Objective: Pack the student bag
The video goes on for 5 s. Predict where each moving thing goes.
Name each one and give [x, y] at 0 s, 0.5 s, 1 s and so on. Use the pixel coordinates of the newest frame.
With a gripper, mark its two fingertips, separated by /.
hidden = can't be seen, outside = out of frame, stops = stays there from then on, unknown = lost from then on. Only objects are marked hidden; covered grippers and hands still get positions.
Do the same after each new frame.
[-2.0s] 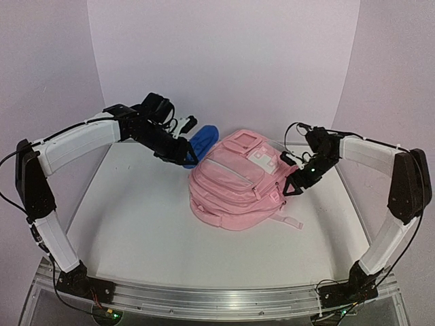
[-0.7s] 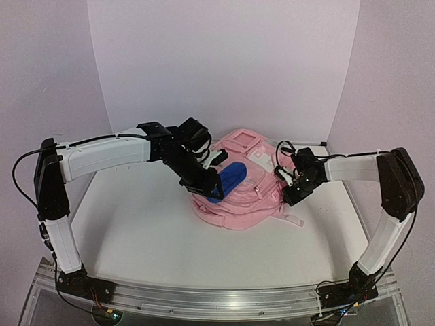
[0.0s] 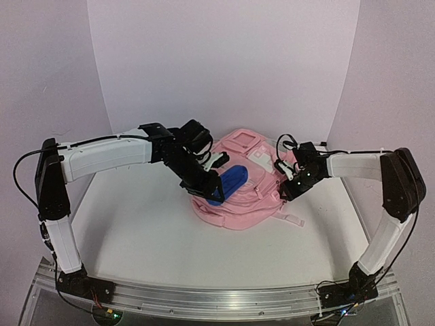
blue oblong case: [228, 185] [241, 193] [255, 202] [265, 207] [268, 206] [271, 204] [267, 206] [265, 206] [268, 206] [272, 205] [277, 201]
robot's left gripper: [215, 199]/[223, 201] [220, 203]/[227, 206] [245, 220]/[251, 222] [254, 218]/[261, 217] [257, 217]/[265, 216] [262, 215]/[270, 214] [247, 210]/[260, 208] [228, 219]/[240, 219] [249, 222]/[253, 222] [259, 219]/[262, 220] [267, 212]/[271, 212]
robot's right gripper: [280, 196]/[288, 191] [285, 187]/[285, 187] [282, 188]/[282, 188] [285, 193]/[285, 193] [286, 195]/[286, 195] [283, 198]/[283, 198] [278, 201]/[278, 201] stops

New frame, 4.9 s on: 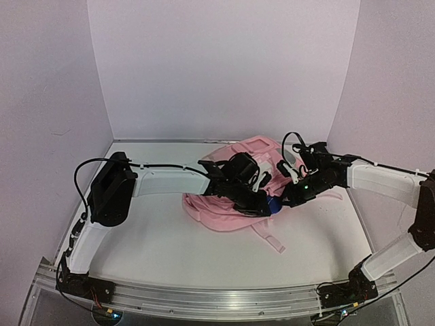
blue oblong case: [277, 201] [277, 203] [278, 204] [279, 205] [279, 204] hidden hidden [277, 185] [277, 187] [274, 191] [273, 193]
pink backpack: [241, 183] [240, 184] [240, 186] [240, 186] [240, 185] [242, 185] [238, 191] [229, 198] [229, 198] [225, 205] [224, 209]
robot's left gripper: [266, 213]/[269, 213] [271, 211]/[277, 211] [243, 187]/[260, 187] [167, 210]/[191, 199] [169, 196]/[193, 185] [193, 196]/[195, 195] [212, 235]/[217, 235] [163, 175]/[181, 164] [183, 193]/[193, 187] [177, 206]/[188, 200] [160, 189]/[183, 176]
robot's right gripper: [279, 202]/[279, 202] [279, 202]/[279, 202] [277, 206]/[278, 206] [270, 201]/[289, 190] [266, 215]/[288, 204] [288, 206]/[307, 197] [278, 196]/[295, 189] [271, 178]/[287, 178] [264, 186]/[278, 189] [254, 206]/[269, 207] [259, 186]/[273, 187]

